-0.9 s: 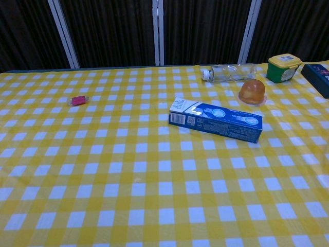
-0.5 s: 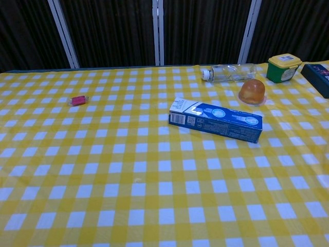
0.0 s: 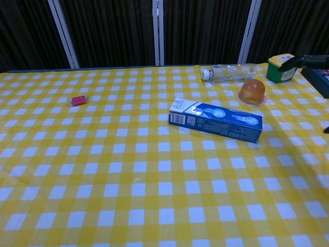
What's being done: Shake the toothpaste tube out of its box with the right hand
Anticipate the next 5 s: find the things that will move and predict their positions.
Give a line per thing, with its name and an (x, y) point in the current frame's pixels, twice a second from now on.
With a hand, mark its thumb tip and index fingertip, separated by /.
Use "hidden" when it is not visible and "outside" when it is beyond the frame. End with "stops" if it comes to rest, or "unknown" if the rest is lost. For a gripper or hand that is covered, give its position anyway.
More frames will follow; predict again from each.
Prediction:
blue toothpaste box: (215, 120) (215, 120) (215, 120) (212, 112) (214, 70) (205, 47) (199, 41) (220, 21) (232, 40) (206, 125) (206, 160)
toothpaste tube: hidden hidden hidden hidden hidden (195, 61) (174, 99) (170, 111) stops
five-fingered robot hand: (324, 131)/(279, 69) (237, 125)/(211, 82) (224, 135)/(207, 101) (221, 121)/(207, 97) (226, 81)/(203, 52) (230, 44)/(194, 28) (223, 30)/(186, 22) outside (254, 42)/(232, 18) (233, 122)/(198, 85) (253, 122)/(210, 59)

